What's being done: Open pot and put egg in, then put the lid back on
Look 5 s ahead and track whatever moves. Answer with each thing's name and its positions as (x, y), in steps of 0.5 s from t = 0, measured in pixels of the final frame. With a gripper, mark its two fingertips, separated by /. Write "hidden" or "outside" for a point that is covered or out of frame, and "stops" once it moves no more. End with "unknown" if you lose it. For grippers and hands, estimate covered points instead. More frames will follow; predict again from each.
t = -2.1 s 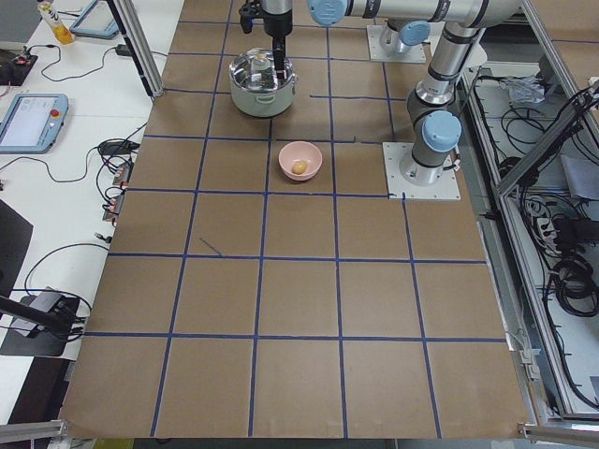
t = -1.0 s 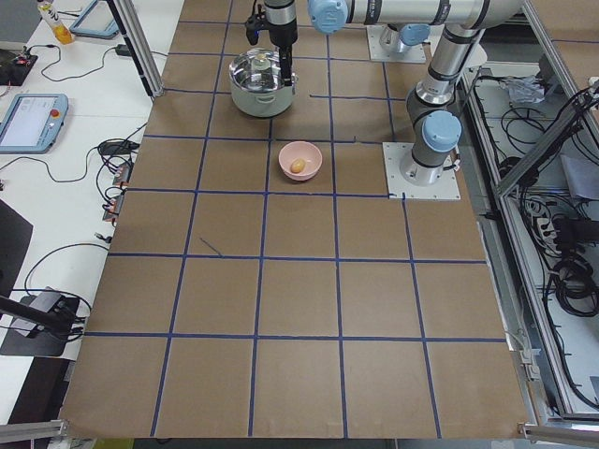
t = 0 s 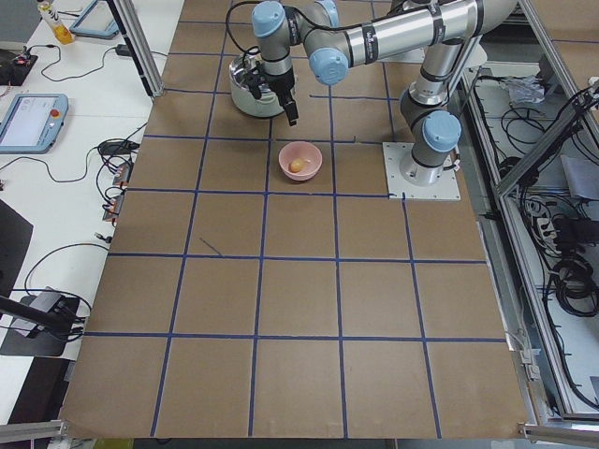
glass pot lid: (261, 69) (261, 69) (261, 69) (261, 69) (261, 69) (260, 70) (259, 70) (259, 71) (259, 71) (261, 61) (263, 47)
robot's left gripper: (293, 125)/(284, 107) (300, 130)/(283, 116) (304, 139)/(284, 129) (308, 150)/(287, 141) (311, 155)/(289, 146) (310, 156)/(288, 147) (312, 161)/(291, 151) stops
robot's right gripper: outside outside (274, 20)/(273, 7) (265, 56)/(267, 42) (265, 68)/(267, 55) (264, 69)/(264, 60) (262, 69)/(263, 60) (260, 69)/(261, 60) (257, 67)/(259, 57) (258, 67)/(259, 58) (258, 56)/(259, 49)

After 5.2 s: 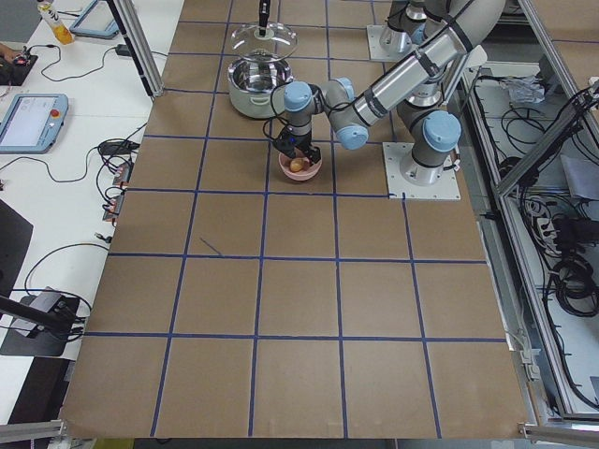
glass pot lid: (264, 41) (275, 25) (286, 9) (291, 1) stops
robot's right gripper: (262, 37)/(263, 29) outside outside stops

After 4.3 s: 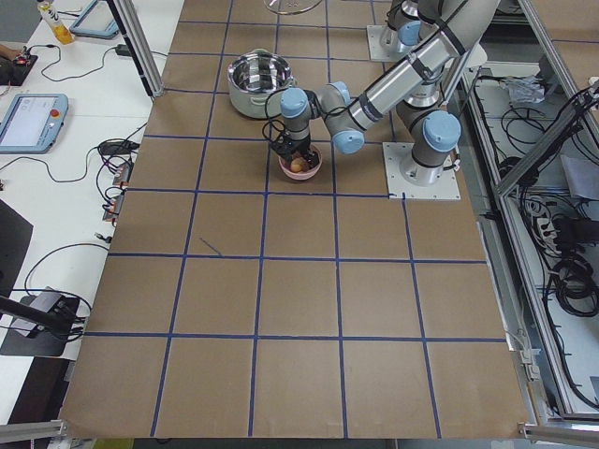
brown egg: (297, 166) (297, 166) (297, 166) (297, 166) (296, 166) (295, 165) (290, 146) (286, 128) (271, 103) (254, 78) (257, 77)
robot's left gripper: (309, 169)/(292, 155) (308, 170)/(291, 156) (308, 170)/(292, 157) (308, 171)/(292, 157) (304, 169)/(294, 161) (302, 168)/(294, 161) (303, 162)/(294, 155) (299, 142)/(290, 135) (278, 102)/(269, 94) (261, 83)/(254, 75) (265, 82)/(258, 74)

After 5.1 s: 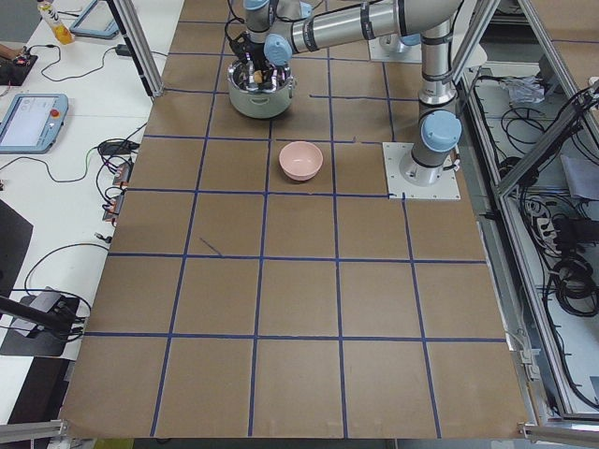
glass pot lid: (294, 2) (288, 3) (270, 23) (252, 50) (255, 61) (257, 69) stops
robot's left gripper: (266, 82)/(259, 73) (262, 84)/(253, 66) (282, 89)/(275, 69) (290, 77)/(287, 59) (292, 71)/(289, 53) (298, 72)/(294, 55) (295, 74)/(293, 56) (292, 74)/(290, 54) stops
robot's right gripper: outside outside (264, 12)/(264, 5) (251, 50)/(250, 42) (253, 62)/(253, 54) (256, 66)/(256, 57) (256, 66)/(255, 58) (258, 68)/(257, 60) (258, 68)/(257, 60) (259, 68)/(257, 56) (265, 40)/(262, 25)

